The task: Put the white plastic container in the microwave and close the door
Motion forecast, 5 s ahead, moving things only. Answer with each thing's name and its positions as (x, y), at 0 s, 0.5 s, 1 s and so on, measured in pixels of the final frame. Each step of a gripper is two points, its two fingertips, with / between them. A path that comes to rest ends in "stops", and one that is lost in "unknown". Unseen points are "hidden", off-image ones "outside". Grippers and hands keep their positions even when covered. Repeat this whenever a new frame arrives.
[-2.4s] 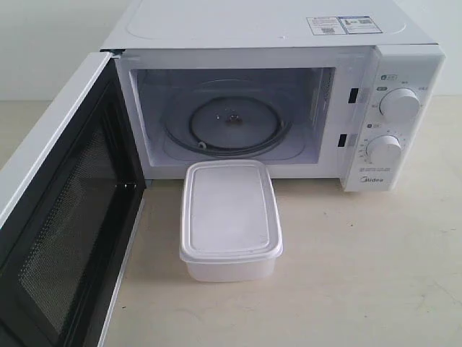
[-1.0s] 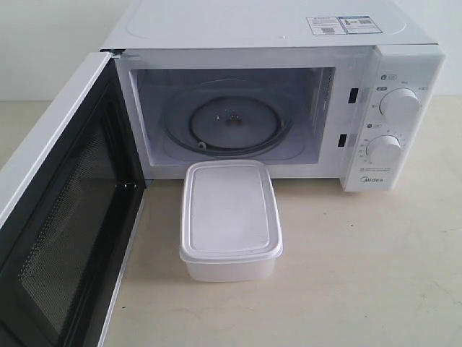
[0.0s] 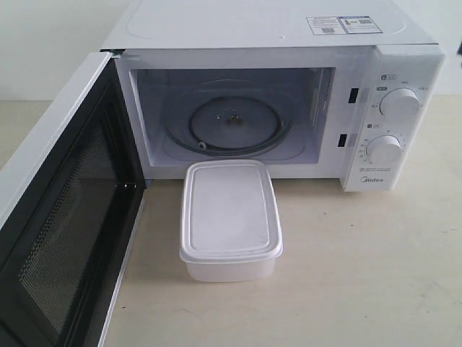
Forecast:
robot's right gripper: outside (364, 132)/(364, 132) (375, 177)/(375, 177) (308, 232)/(308, 232) (295, 206)/(296, 206) (269, 205)/(282, 215) (265, 196)/(277, 206) (261, 197)/(273, 207) stops

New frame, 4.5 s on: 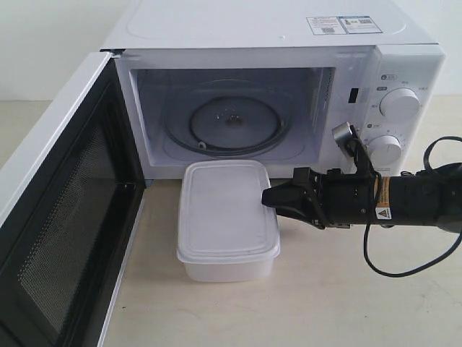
white plastic container: (228, 221) (228, 221) (222, 222) (220, 234) (245, 246) (276, 253) (284, 257) (279, 257) (279, 257) (279, 257) (269, 257)
robot's right gripper: (261, 197)/(272, 206) (261, 197)/(273, 206) (253, 203)/(264, 213) (255, 203)/(256, 204) (271, 212)/(273, 213) (334, 242)/(336, 245) (321, 235)/(336, 254) (326, 230)/(334, 251) (332, 231)/(339, 252) (325, 226)/(332, 245) (309, 223)/(317, 241)

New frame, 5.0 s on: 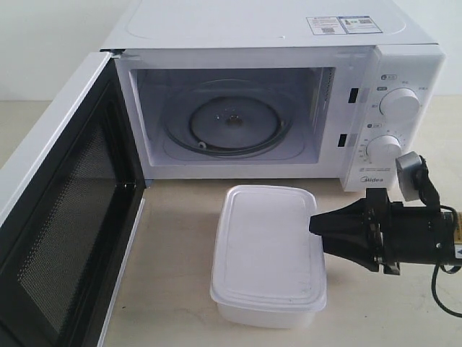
white plastic container: (269, 257) (258, 257) (252, 257) (252, 257) (250, 258) (247, 258) (246, 263) (245, 263) (256, 248) (249, 216) (249, 175)
robot's right gripper: (309, 223)/(317, 241) (302, 235)/(307, 243) (303, 233)/(304, 234) (301, 226)/(312, 244) (289, 228)/(301, 246) (287, 231)/(298, 246) (287, 239)/(293, 246) (287, 237)/(288, 239) (300, 223)/(301, 225) (296, 209)/(297, 211) (306, 156)/(307, 158)

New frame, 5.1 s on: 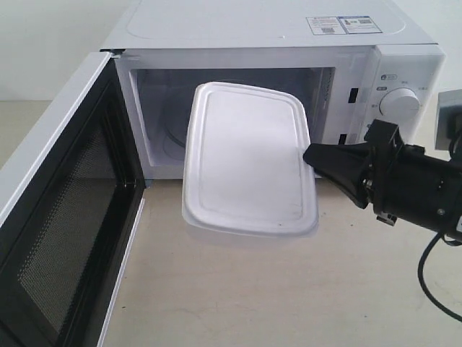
white plastic container: (250, 166) (266, 160) (306, 181) (323, 177) (340, 173) (357, 170) (394, 137) (428, 107) (449, 75) (457, 55) (407, 130)
robot's right gripper: (308, 151)/(309, 153) (331, 144)/(331, 146) (370, 159)/(372, 161) (402, 152)/(404, 154) (399, 156)/(401, 157) (421, 144)/(423, 146) outside outside outside outside outside

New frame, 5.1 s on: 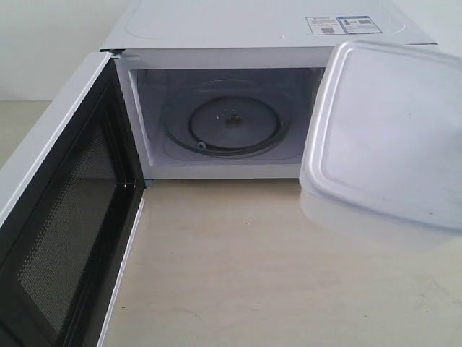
white plastic container: (397, 145) (355, 181) (279, 190) (202, 200) (197, 154) (202, 145) (203, 129) (209, 120) (214, 110) stops
robot's right gripper: outside (436, 164)/(436, 166) (362, 187)/(363, 189) (273, 181)/(274, 182) (261, 158)/(262, 160) (263, 144)/(263, 146) (257, 134)/(257, 136) (255, 124)/(255, 126) (259, 105)/(260, 106) (248, 102)/(249, 104) (257, 102)/(258, 104)

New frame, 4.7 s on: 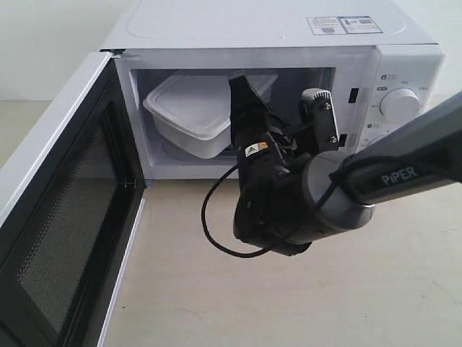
white plastic container: (210, 111) (216, 106) (220, 107) (222, 110) (220, 116) (221, 118) (221, 119) (221, 119) (221, 119) (220, 116) (219, 110)
robot's right gripper: (249, 102)/(250, 104) (256, 99)/(256, 101) (255, 106)/(256, 108) (261, 102)/(262, 104) (252, 98)/(258, 111) (248, 89)/(262, 120) (274, 108)/(289, 140) (227, 148)/(259, 160) (213, 154)/(213, 154) (213, 152)/(213, 152) (225, 132)/(225, 132)

